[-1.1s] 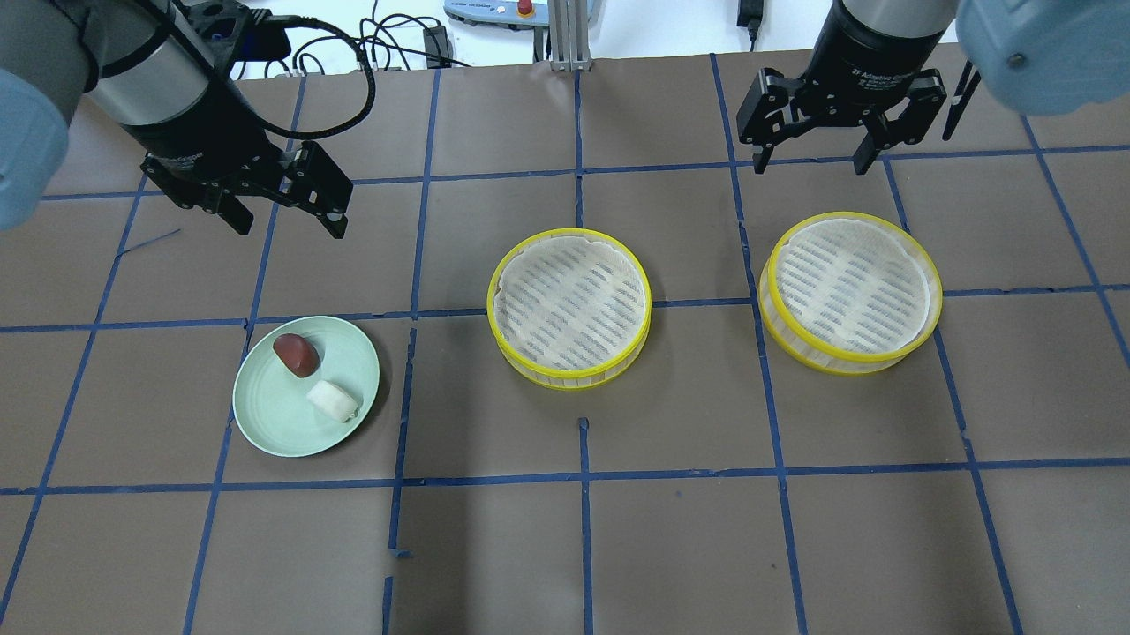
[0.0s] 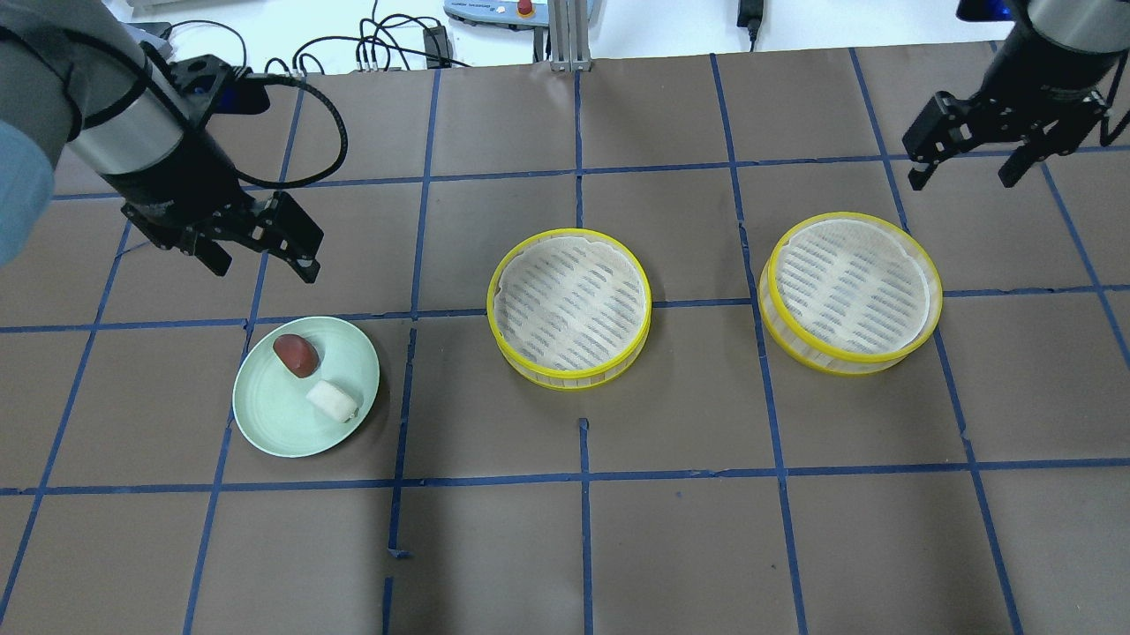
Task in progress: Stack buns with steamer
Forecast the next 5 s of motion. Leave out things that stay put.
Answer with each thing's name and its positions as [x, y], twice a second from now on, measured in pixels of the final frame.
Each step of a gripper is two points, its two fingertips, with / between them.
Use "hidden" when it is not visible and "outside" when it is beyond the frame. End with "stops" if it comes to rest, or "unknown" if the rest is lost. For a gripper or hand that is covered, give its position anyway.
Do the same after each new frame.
white bun: [332, 400] [332, 400] [332, 400] [338, 382] [350, 344] [481, 295] [554, 268] hidden hidden hidden hidden
reddish-brown bun: [297, 355] [297, 355] [297, 355] [297, 355] [297, 355] [297, 355] [297, 355] [297, 355] [297, 355] [303, 344] [309, 334]
yellow-rimmed steamer tray: [849, 293] [849, 293] [849, 293] [855, 293] [867, 294] [913, 248] [915, 226] [800, 229] [630, 240] [602, 256] [579, 273]
robot's left gripper: [232, 264]/[314, 270] [279, 339]/[345, 343] [299, 368]/[358, 373] [307, 388]/[349, 392] [334, 348]/[339, 348] [464, 281]/[468, 280] [536, 289]/[572, 275] [403, 278]/[469, 272] [255, 340]/[314, 342] [263, 359]/[314, 357] [294, 357]/[311, 355]
robot's right gripper: [912, 182]/[997, 180] [944, 250]/[1010, 247] [917, 287]/[974, 285] [929, 293]/[951, 292] [940, 288]/[946, 288] [990, 240]/[996, 240] [1036, 215]/[1043, 215] [892, 209]/[899, 208] [718, 230]/[724, 230] [654, 263]/[660, 262] [650, 273]/[655, 272]

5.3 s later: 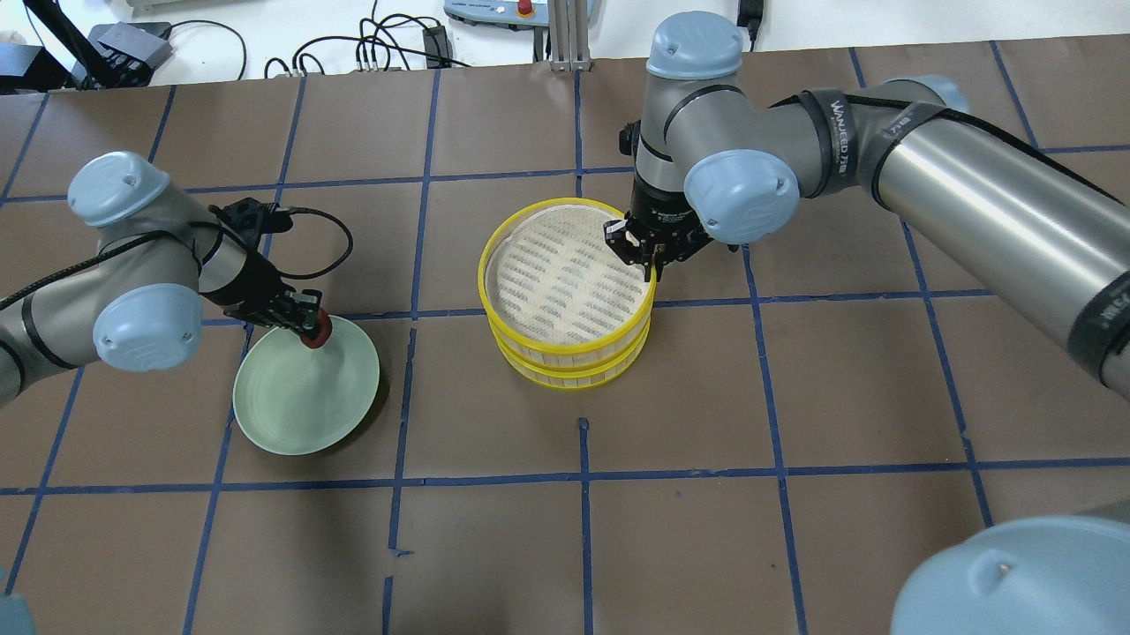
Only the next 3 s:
reddish-brown bun: [313, 328] [398, 284] [483, 239] [551, 261] [564, 273] stops
robot's left gripper: [309, 332]/[315, 332] [391, 267]/[397, 266] [478, 229]/[483, 227] [524, 245]/[546, 234] [476, 219]/[533, 199] [292, 210]/[367, 193] [186, 226]/[276, 210]
robot's right gripper: [648, 275]/[654, 275] [648, 283]/[655, 283] [655, 235]/[714, 235] [771, 177]/[862, 188] [799, 193]/[897, 205] [788, 204]/[888, 214] [776, 184]/[873, 193]

